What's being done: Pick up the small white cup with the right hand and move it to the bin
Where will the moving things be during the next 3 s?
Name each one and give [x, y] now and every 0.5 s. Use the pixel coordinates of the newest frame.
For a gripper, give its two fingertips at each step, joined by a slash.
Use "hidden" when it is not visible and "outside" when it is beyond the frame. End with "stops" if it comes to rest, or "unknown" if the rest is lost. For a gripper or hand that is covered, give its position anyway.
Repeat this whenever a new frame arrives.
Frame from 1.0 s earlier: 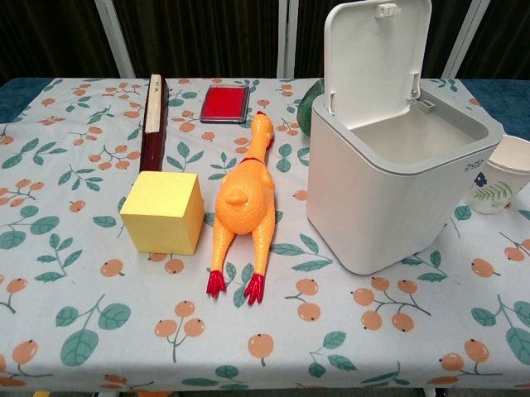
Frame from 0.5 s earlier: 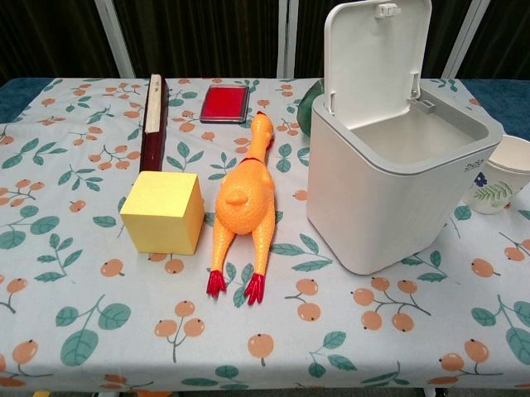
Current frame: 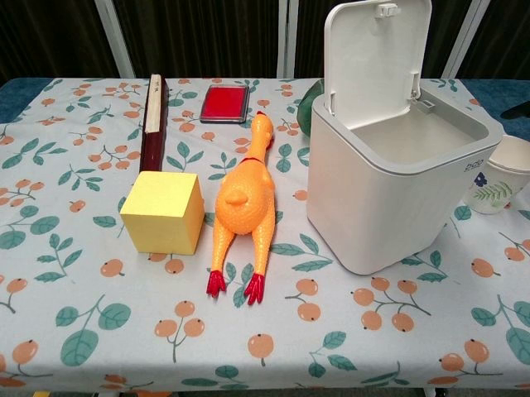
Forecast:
white floral paper cup: [499, 175] [499, 175] [501, 173] [513, 141] [502, 73] [467, 64] hidden
black robot gripper: [501, 116]/[528, 203] [480, 117]/[505, 204] [492, 124]/[511, 194] [503, 108]/[524, 157] [498, 56]/[509, 94] [480, 72]/[499, 125] [510, 98]/[528, 174]

